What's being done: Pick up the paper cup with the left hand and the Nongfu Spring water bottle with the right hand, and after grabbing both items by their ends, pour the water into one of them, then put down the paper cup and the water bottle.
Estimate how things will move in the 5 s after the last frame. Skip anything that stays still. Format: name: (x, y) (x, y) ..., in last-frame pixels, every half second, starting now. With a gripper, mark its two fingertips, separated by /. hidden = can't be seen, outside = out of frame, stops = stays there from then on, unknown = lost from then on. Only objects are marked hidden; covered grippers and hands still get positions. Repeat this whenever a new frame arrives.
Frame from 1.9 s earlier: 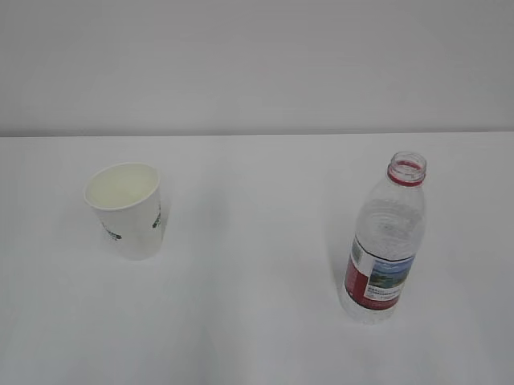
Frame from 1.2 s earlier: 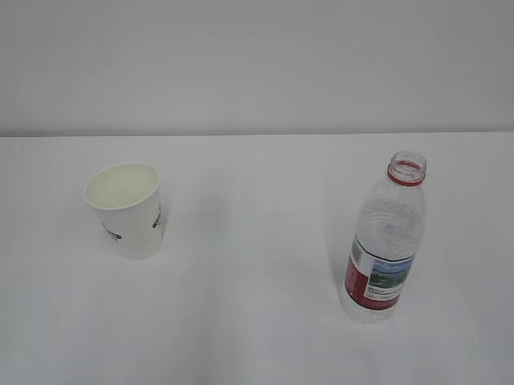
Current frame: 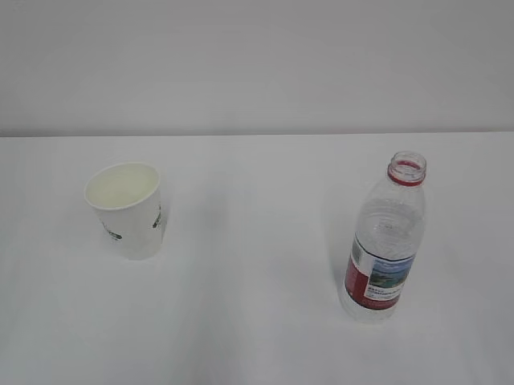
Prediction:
robot's right gripper: outside outside outside outside outside outside outside (498, 137)/outside (497, 184)/outside (484, 233)/outside (455, 251)/(499, 229)

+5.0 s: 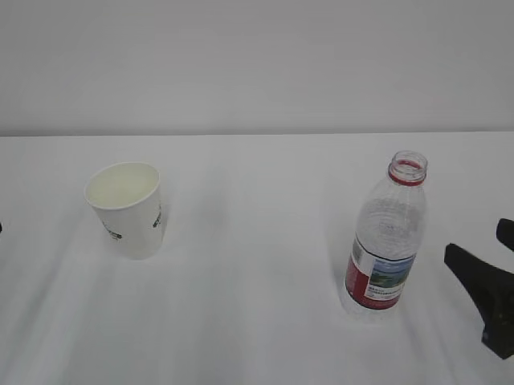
clear water bottle with red label: (385, 241) (385, 241) (385, 241) (385, 241) (385, 241) (385, 241) (386, 236) (388, 232) (387, 232) (391, 236) (405, 212)
robot's right gripper: (455, 251)/(499, 229) (421, 284)/(463, 251) (408, 295)/(450, 265) (403, 311)/(442, 279) (391, 303)/(428, 272) (375, 297)/(409, 266) (364, 275)/(397, 245) (354, 271)/(385, 243) (354, 269)/(378, 246) (357, 274)/(380, 250) (364, 252)/(389, 228)

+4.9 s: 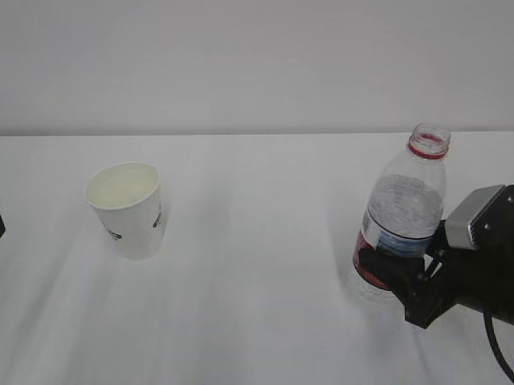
clear water bottle with red label: (401, 217) (426, 186) (457, 157) (474, 153) (475, 157) (472, 156) stops
robot's left gripper: outside outside outside outside outside/(5, 224) outside/(40, 248) (35, 257)/(81, 275) (56, 234)/(99, 252) (71, 228)/(112, 246) (81, 222)/(120, 239) (86, 230)/(124, 247)
robot's right gripper: (363, 257)/(388, 233) (379, 227)/(407, 204) (412, 192)/(448, 167) (426, 194)/(463, 175) (428, 200)/(465, 183) (423, 197)/(460, 178) stops

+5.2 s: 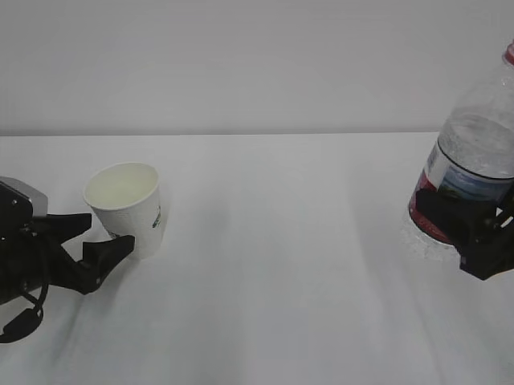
white paper cup: (127, 209) (127, 209) (126, 201) (127, 195) (128, 196) (129, 201) (123, 202) (105, 202) (96, 208) (106, 226) (130, 253)
clear water bottle with red label: (469, 155) (469, 155) (469, 155) (471, 153) (472, 152) (472, 151) (471, 153) (470, 156) (467, 160) (463, 166) (460, 171)
robot's left gripper: (94, 226)/(131, 244) (107, 228)/(141, 247) (113, 207)/(147, 225) (116, 189)/(150, 207) (133, 211)/(165, 228) (136, 204)/(165, 218) (137, 206)/(165, 221) (121, 205)/(151, 223) (111, 202)/(142, 224) (133, 224)/(157, 254) (157, 248)/(175, 288)
robot's right gripper: (421, 198)/(457, 179) (421, 198)/(457, 179) (421, 198)/(457, 179) (421, 197)/(458, 178) (423, 195)/(459, 177) (423, 195)/(459, 177) (422, 197)/(458, 178) (422, 197)/(458, 179) (421, 206)/(457, 186) (417, 213)/(451, 190) (414, 217)/(448, 194)

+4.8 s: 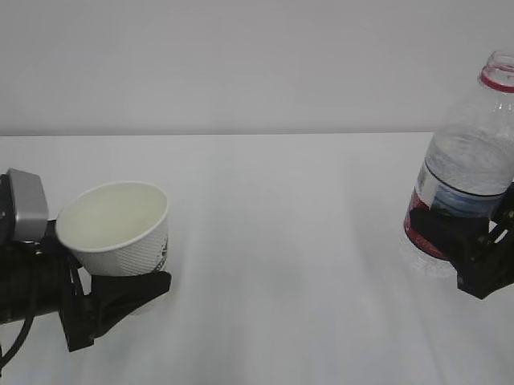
white paper cup: (118, 242) (149, 268) (179, 258) (218, 258) (261, 264) (275, 268) (283, 272) (291, 275) stops
clear water bottle with red label: (461, 169) (458, 173) (458, 173) (458, 173) (458, 173) (454, 167) (450, 161) (447, 154) (440, 134) (436, 130) (432, 127)
robot's left gripper: (146, 239)/(166, 275) (178, 263)/(193, 310) (209, 260)/(223, 311) (242, 248)/(259, 301) (281, 264)/(300, 318) (295, 273)/(315, 328) (308, 275)/(328, 333) stops
robot's right gripper: (415, 216)/(448, 193) (412, 222)/(445, 198) (411, 222)/(444, 199) (411, 222)/(444, 199) (411, 223)/(444, 199) (411, 223)/(444, 199) (408, 229)/(439, 203) (404, 208)/(434, 178) (400, 193)/(427, 157) (403, 180)/(427, 139) (406, 189)/(427, 146)

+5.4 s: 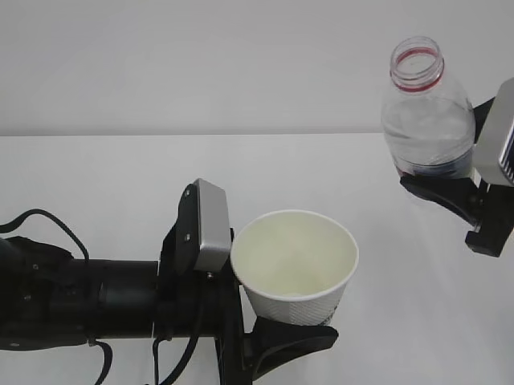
white paper cup: (294, 277) (294, 276) (294, 275) (294, 275) (297, 281) (307, 263) stops
clear water bottle with red label: (429, 125) (412, 145) (397, 158) (392, 148) (388, 139) (389, 145) (389, 134) (389, 123) (389, 120) (390, 123) (390, 125)
robot's left gripper: (311, 275)/(331, 333) (312, 278)/(331, 337) (310, 274)/(330, 331) (310, 274)/(330, 331) (311, 281)/(329, 340) (322, 260)/(341, 319) stops
robot's right gripper: (406, 180)/(425, 135) (398, 190)/(413, 143) (389, 200)/(398, 152) (389, 184)/(396, 135) (387, 171)/(394, 123) (387, 173)/(392, 124) (388, 157)/(391, 108) (388, 149)/(391, 99) (393, 139)/(395, 89) (396, 138)/(395, 89) (397, 138)/(395, 89)

